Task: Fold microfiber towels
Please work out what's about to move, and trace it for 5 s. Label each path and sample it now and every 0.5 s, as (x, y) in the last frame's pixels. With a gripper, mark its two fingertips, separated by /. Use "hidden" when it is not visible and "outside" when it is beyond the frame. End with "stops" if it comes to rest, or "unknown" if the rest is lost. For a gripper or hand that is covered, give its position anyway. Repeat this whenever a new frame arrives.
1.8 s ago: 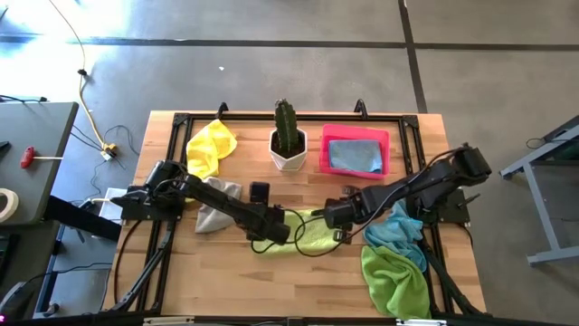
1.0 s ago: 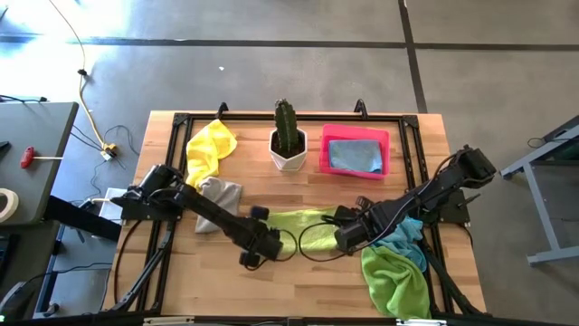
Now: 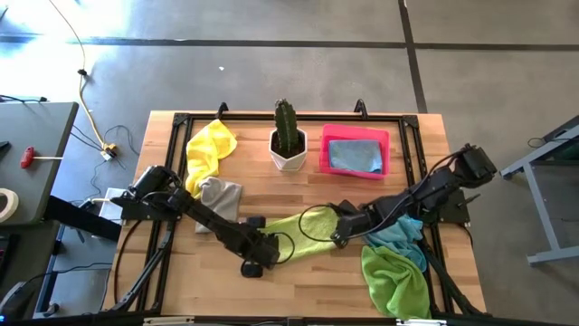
light yellow-green towel: (299, 235) (299, 235) (299, 236) (299, 235) (309, 234) (318, 232) (316, 233) stops
robot's right gripper: (335, 232)/(340, 227) (328, 228)/(336, 222) (322, 231)/(328, 226) (330, 227)/(331, 227) (359, 214)/(359, 214) (344, 216)/(344, 215) (317, 228)/(317, 228) (308, 235)/(311, 229) (322, 233)/(326, 224) (309, 261)/(308, 251) (310, 266)/(309, 256)

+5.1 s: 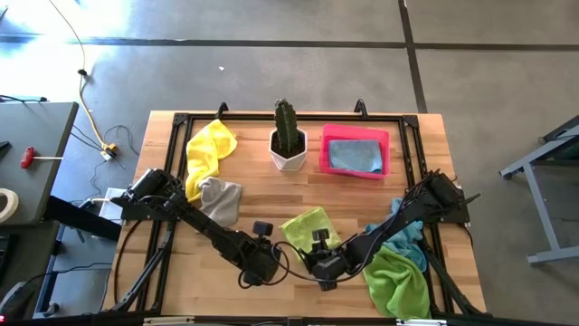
light yellow-green towel: (311, 234) (311, 234) (311, 234) (312, 233) (315, 230) (324, 217) (341, 190) (360, 162) (381, 135) (385, 139) (374, 145)
robot's left gripper: (270, 250)/(269, 253) (270, 250)/(269, 254) (271, 251)/(270, 254) (271, 251)/(271, 254) (270, 252)/(270, 256) (266, 259)/(266, 262) (266, 258)/(265, 261) (266, 246)/(265, 250) (270, 234)/(269, 237) stops
robot's right gripper: (309, 263)/(308, 254) (310, 267)/(308, 254) (310, 266)/(306, 249) (308, 257)/(307, 243) (309, 250)/(309, 250) (321, 222)/(321, 222) (340, 181)/(340, 181) (365, 152)/(365, 152) (390, 121)/(390, 121) (381, 125)/(381, 125) (355, 145)/(355, 145)

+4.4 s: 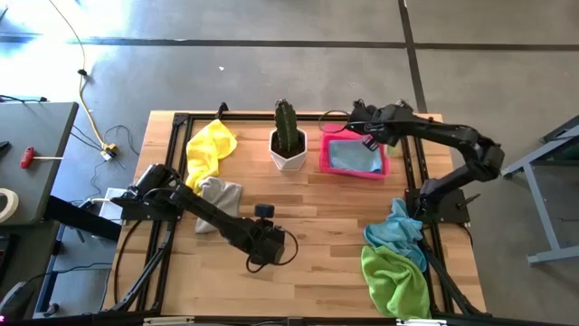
light yellow-green towel: (387, 138) (377, 144) (366, 151) (357, 156) stops
turquoise towel: (397, 235) (397, 235) (397, 235) (397, 235) (397, 235) (397, 235) (397, 235) (397, 235) (397, 235) (392, 233) (380, 228)
robot's left gripper: (271, 228)/(271, 232) (269, 230)/(268, 234) (268, 233)/(267, 236) (267, 232)/(267, 236) (268, 228)/(268, 232) (269, 227)/(269, 230) (274, 236)/(274, 239) (275, 237)/(274, 241) (275, 236)/(275, 239) (279, 237)/(279, 241) (304, 248)/(304, 252)
robot's right gripper: (386, 123)/(386, 123) (360, 142)/(360, 142) (347, 161)/(347, 161) (345, 164)/(346, 160) (355, 180)/(360, 171) (380, 223)/(387, 215) (393, 231)/(400, 224) (397, 216)/(404, 208) (401, 222)/(406, 215) (397, 218)/(397, 217) (351, 214)/(351, 214)

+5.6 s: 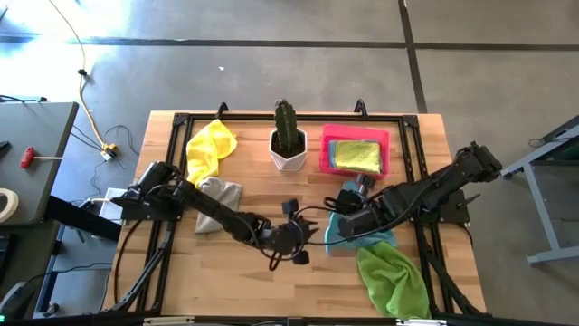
turquoise towel: (358, 221) (354, 216) (349, 213) (347, 211) (347, 211) (345, 213) (338, 219) (326, 226) (305, 229) stops
robot's left gripper: (317, 224)/(318, 228) (320, 201)/(322, 205) (320, 199)/(321, 202) (326, 183)/(330, 192) (322, 186)/(326, 193) (317, 203)/(319, 209) (314, 210)/(314, 210) (286, 231)/(286, 231) (262, 216)/(262, 216) (259, 214)/(259, 214) (255, 217)/(255, 217)
robot's right gripper: (339, 200)/(339, 200) (340, 178)/(340, 178) (343, 166)/(343, 166) (343, 169)/(343, 169) (342, 169)/(342, 169) (342, 169)/(342, 169) (339, 179)/(339, 179) (325, 207)/(325, 200) (310, 217)/(308, 210) (304, 221)/(301, 214) (300, 223)/(295, 217)

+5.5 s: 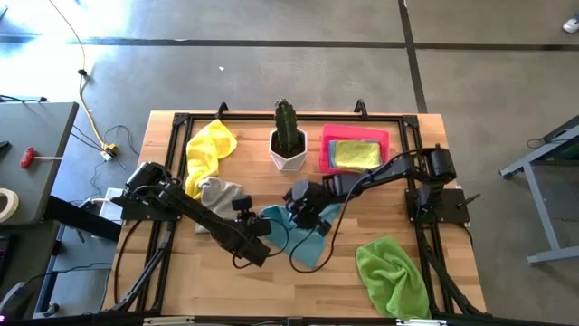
robot's left gripper: (255, 216)/(255, 216) (255, 218)/(255, 218) (246, 234)/(246, 234) (246, 236)/(246, 236) (247, 235)/(247, 235) (247, 235)/(247, 235) (247, 234)/(247, 234) (246, 235)/(246, 235) (245, 238)/(245, 238) (246, 237)/(246, 237) (250, 230)/(250, 230)
robot's right gripper: (296, 228)/(291, 223) (301, 226)/(297, 222) (317, 231)/(314, 228) (296, 225)/(292, 221) (296, 206)/(294, 201) (298, 209)/(296, 202) (297, 229)/(289, 222) (298, 235)/(290, 229) (300, 236)/(293, 232) (308, 226)/(304, 222) (315, 223)/(315, 223)

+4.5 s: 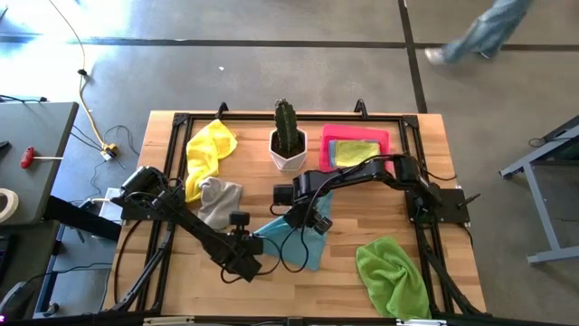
turquoise towel: (297, 232) (297, 234) (293, 228) (300, 187) (298, 188) (295, 209) (294, 222) (294, 223) (294, 223) (294, 224) (291, 227)
robot's left gripper: (246, 237)/(246, 237) (250, 230)/(250, 230) (256, 208)/(256, 208) (259, 165)/(259, 165) (259, 201)/(259, 201) (263, 254)/(263, 254) (260, 260)/(260, 260) (259, 259)/(259, 259) (259, 259)/(259, 259) (258, 261)/(258, 261) (255, 266)/(255, 266)
robot's right gripper: (308, 226)/(304, 222) (315, 223)/(315, 223) (326, 201)/(326, 201) (342, 158)/(342, 158) (339, 193)/(339, 193) (325, 247)/(325, 246) (334, 268)/(333, 257) (339, 257)/(340, 248) (343, 253)/(344, 244) (342, 251)/(342, 243) (344, 253)/(344, 253)

